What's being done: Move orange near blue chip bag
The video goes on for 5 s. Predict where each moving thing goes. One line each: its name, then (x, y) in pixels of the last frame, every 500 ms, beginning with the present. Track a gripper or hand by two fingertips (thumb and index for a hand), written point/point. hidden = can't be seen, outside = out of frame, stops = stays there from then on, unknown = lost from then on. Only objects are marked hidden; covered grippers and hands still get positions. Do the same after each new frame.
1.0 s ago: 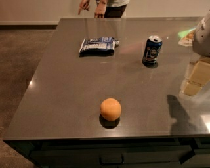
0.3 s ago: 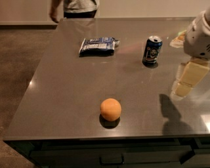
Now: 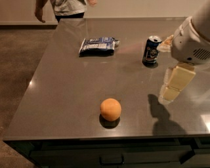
orange: (111, 110) (111, 110) (111, 110) (111, 110) (111, 110) (111, 109) (111, 106) (111, 101) (110, 89) (108, 79) (107, 75)
robot gripper: (164, 102)/(157, 49) (146, 114)/(139, 59) (129, 126)/(122, 69) (118, 130)/(113, 74) (114, 132)/(109, 78) (113, 130)/(108, 83) (111, 122)/(108, 89) (109, 113)/(108, 90) (108, 100)/(108, 80) (105, 90)/(107, 71) (104, 86)/(106, 67)
human hand on the left: (43, 18)/(45, 22) (49, 26)/(48, 30) (33, 17)/(31, 21) (18, 20)/(16, 24) (8, 15)/(6, 19) (5, 9)/(3, 13) (10, 10)/(7, 14) (14, 11)/(10, 15) outside outside outside

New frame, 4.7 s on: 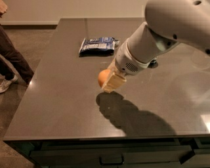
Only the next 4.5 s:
orange: (108, 79) (107, 73) (104, 66) (102, 59) (101, 58) (101, 57) (101, 57) (101, 57) (102, 57) (103, 57)
robot gripper: (105, 91)/(107, 71) (104, 84)/(106, 65) (101, 76)/(104, 58) (99, 69)/(101, 52) (97, 67)/(101, 51) (97, 65)/(100, 51) (97, 65)/(100, 51) (97, 65)/(100, 51) (97, 64)/(101, 50) (96, 67)/(102, 46)

